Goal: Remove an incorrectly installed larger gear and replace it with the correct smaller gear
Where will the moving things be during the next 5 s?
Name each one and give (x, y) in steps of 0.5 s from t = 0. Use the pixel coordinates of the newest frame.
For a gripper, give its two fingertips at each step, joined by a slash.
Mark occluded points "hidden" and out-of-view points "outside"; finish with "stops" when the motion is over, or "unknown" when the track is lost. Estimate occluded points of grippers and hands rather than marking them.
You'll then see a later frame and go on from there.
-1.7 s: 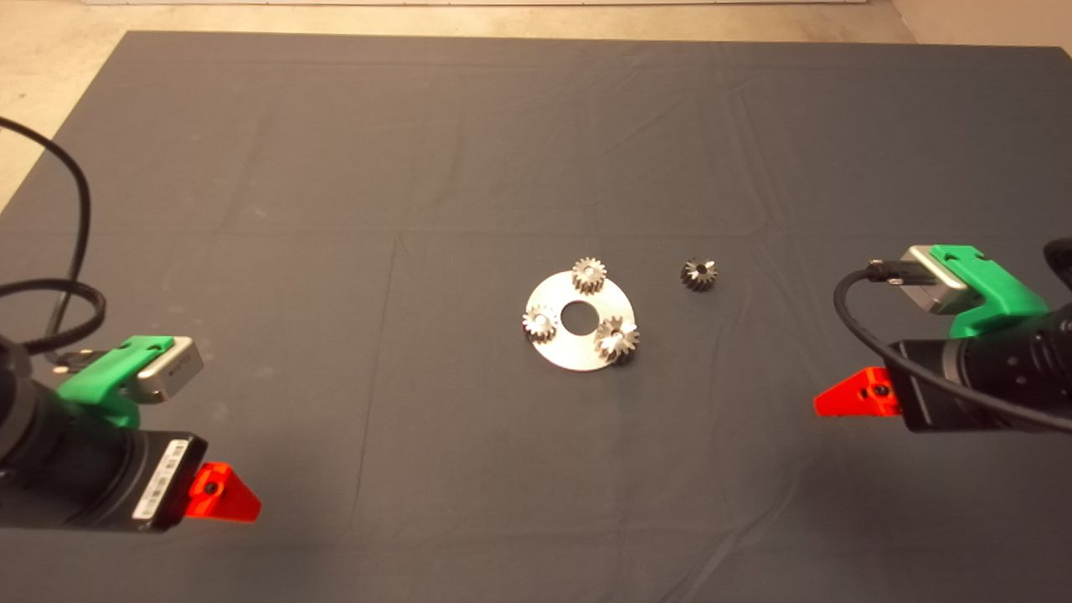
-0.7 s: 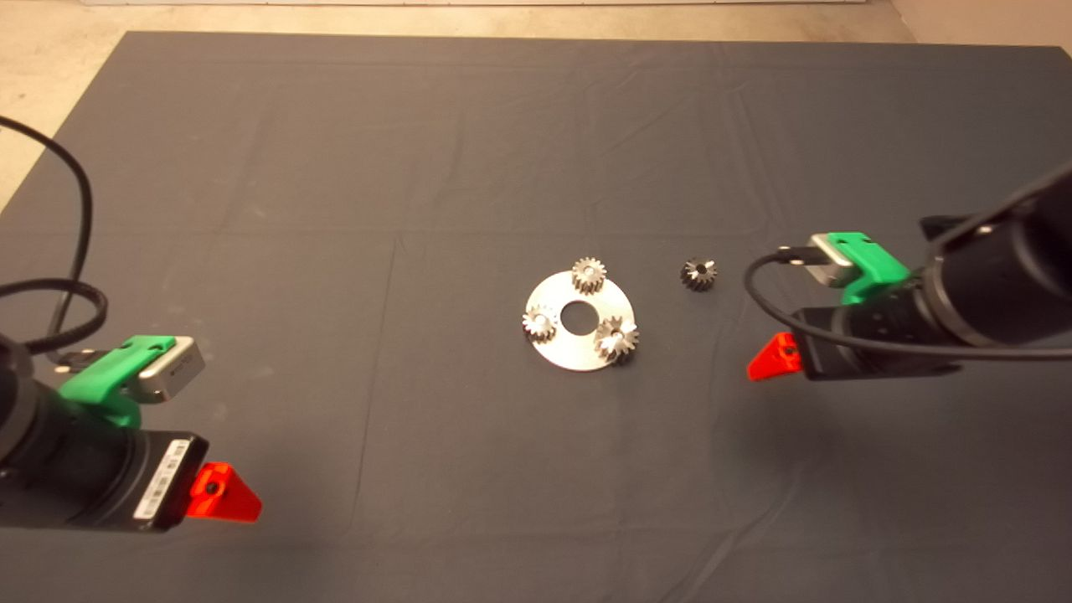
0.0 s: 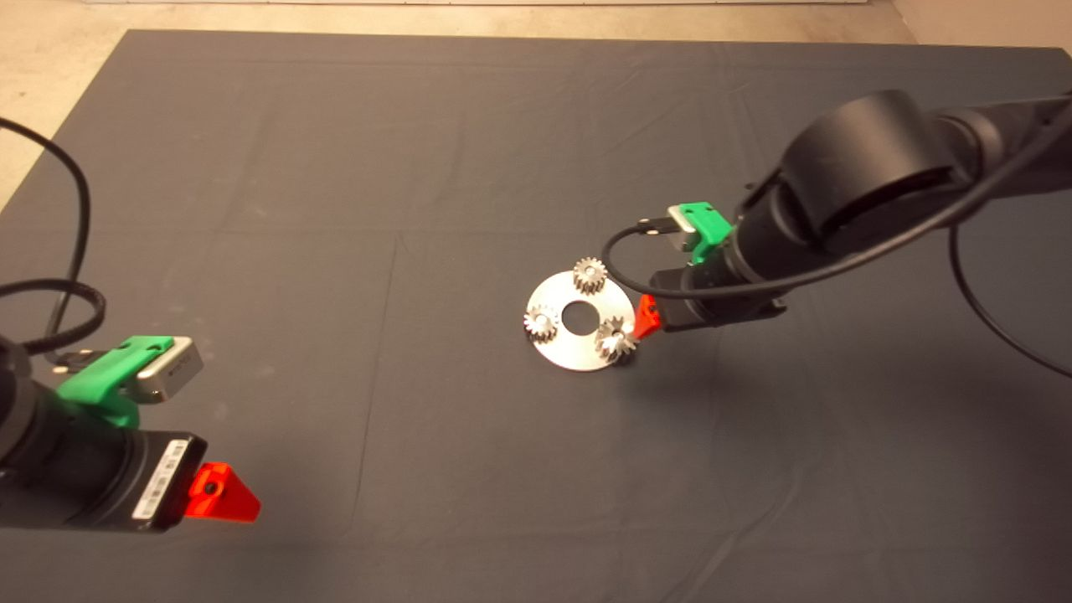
right gripper: (635, 333)/(640, 335) (588, 330)/(593, 332) (609, 331)/(614, 333) (635, 333)/(641, 335) (621, 338)/(630, 340) (609, 345)/(630, 347) (604, 360)/(644, 358) (602, 351)/(649, 349) (596, 343)/(646, 342) (590, 337)/(642, 335) (585, 334)/(638, 333)

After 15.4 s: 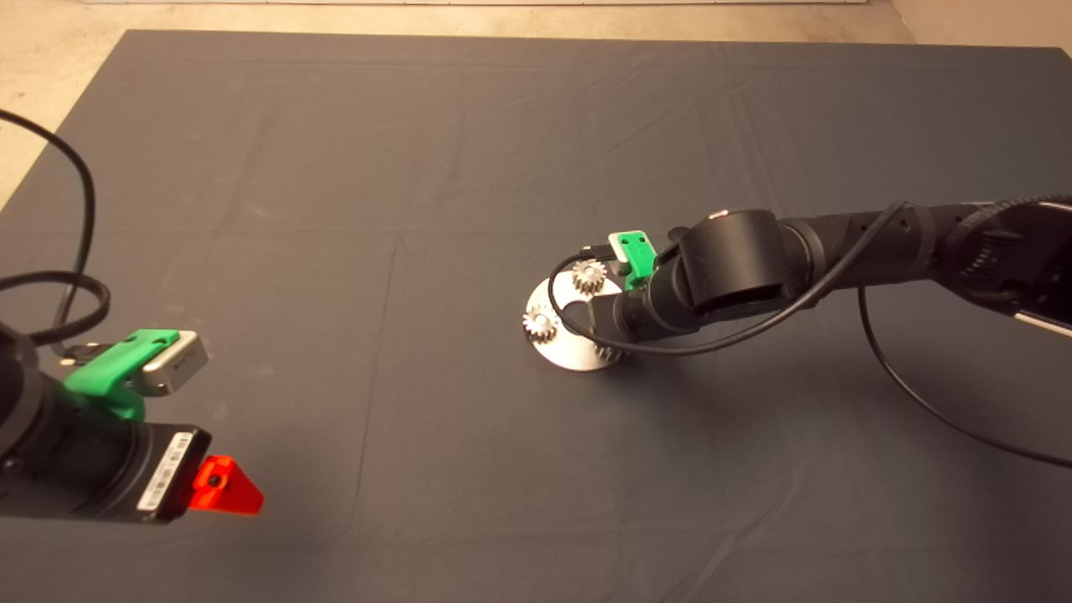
large steel gear: (613, 338) (613, 338) (613, 338) (613, 338) (613, 338) (613, 320) (615, 276) (649, 280) (704, 319) (760, 359) (773, 395)
right gripper: (593, 335)/(633, 335) (593, 335)/(633, 335) (593, 335)/(633, 335) (593, 335)/(633, 335) (593, 335)/(633, 335) (593, 316)/(633, 317) (595, 273)/(635, 274) (628, 276)/(669, 278) (682, 313)/(723, 317) (735, 349)/(777, 356) (748, 387)/(790, 392)

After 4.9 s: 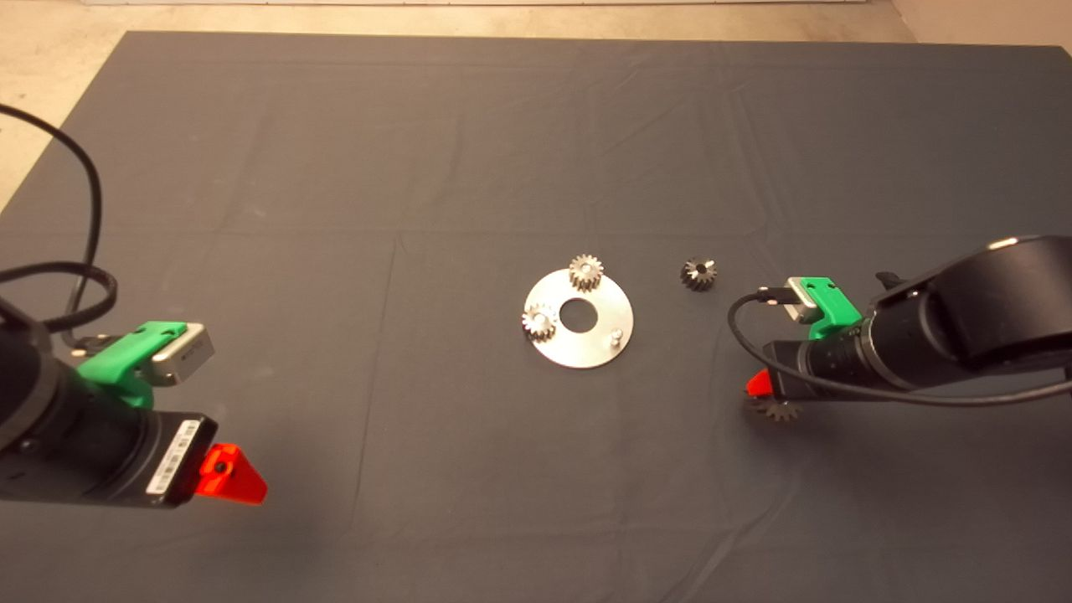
large steel gear: (774, 399) (767, 372) (762, 332) (737, 323) (728, 320) stops
right gripper: (749, 390)/(791, 395) (743, 366)/(785, 371) (739, 327)/(781, 330) (715, 319)/(755, 321) (706, 317)/(747, 318) (705, 316)/(747, 318) (703, 313)/(752, 315) (702, 312)/(754, 313) (705, 301)/(757, 303) (692, 281)/(743, 280) (687, 273)/(739, 271)

